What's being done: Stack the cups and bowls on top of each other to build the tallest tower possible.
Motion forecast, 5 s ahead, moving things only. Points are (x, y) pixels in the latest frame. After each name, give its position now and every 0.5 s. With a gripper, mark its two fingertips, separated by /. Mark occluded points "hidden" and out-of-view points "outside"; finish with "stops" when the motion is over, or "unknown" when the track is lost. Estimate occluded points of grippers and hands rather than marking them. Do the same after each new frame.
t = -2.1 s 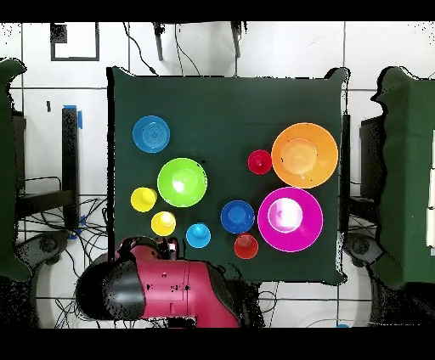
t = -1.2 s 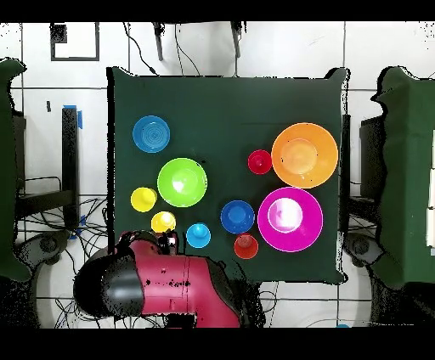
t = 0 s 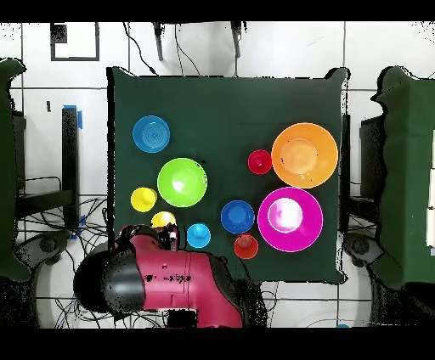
gripper: (155, 223)/(172, 224) (155, 220)/(172, 221) (155, 216)/(172, 217) (155, 212)/(172, 212) (157, 193)/(173, 193) (165, 179)/(181, 180) (174, 173)/(189, 175) (176, 160)/(190, 161) (179, 150)/(192, 151) (184, 147)/(197, 148) (194, 150)/(207, 150)

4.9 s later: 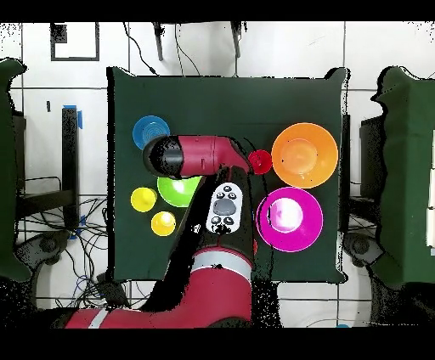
green bowl: (182, 183) (182, 183) (182, 183) (183, 182) (188, 174) (188, 172) (189, 166) (192, 162) (195, 163) (198, 170) (198, 170)
gripper: (192, 148)/(205, 149) (203, 159)/(216, 160) (209, 178)/(222, 179) (204, 199)/(217, 200) (191, 204)/(203, 204) (182, 198)/(195, 198) (183, 188)/(196, 188) (191, 182)/(204, 182) (202, 183)/(215, 183) (205, 182)/(219, 182) (205, 179)/(219, 179)

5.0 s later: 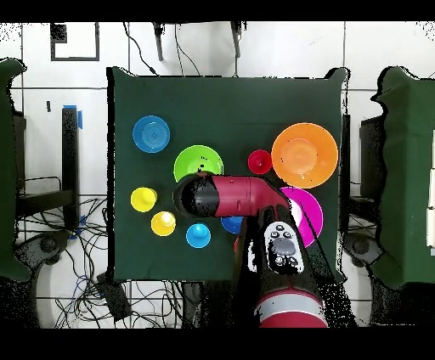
gripper: (205, 179)/(219, 180) (205, 179)/(218, 179) (206, 177)/(219, 177) (210, 172)/(223, 172) (216, 166)/(228, 166) (218, 162)/(230, 163) (219, 157)/(232, 158) (217, 162)/(230, 162) (216, 167)/(228, 167) (214, 171)/(226, 172) (212, 174)/(224, 174)

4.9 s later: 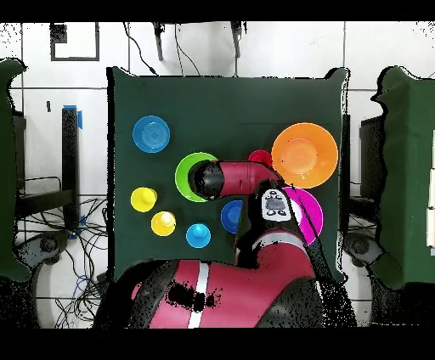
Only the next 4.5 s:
green bowl: (200, 177) (198, 176) (198, 176) (200, 172) (200, 170) (199, 169) (197, 163) (192, 156) (184, 150) (181, 142)
light blue bowl: (151, 134) (151, 134) (151, 134) (151, 134) (151, 134) (151, 134) (151, 134) (151, 134) (147, 132) (143, 129)
gripper: (212, 174)/(224, 174) (214, 172)/(221, 172) (214, 172)/(221, 172) (215, 167)/(221, 168) (216, 165)/(221, 166) (216, 165)/(221, 166) (213, 160)/(217, 160) (208, 153)/(210, 153) (202, 147)/(202, 147) (198, 144)/(198, 144)

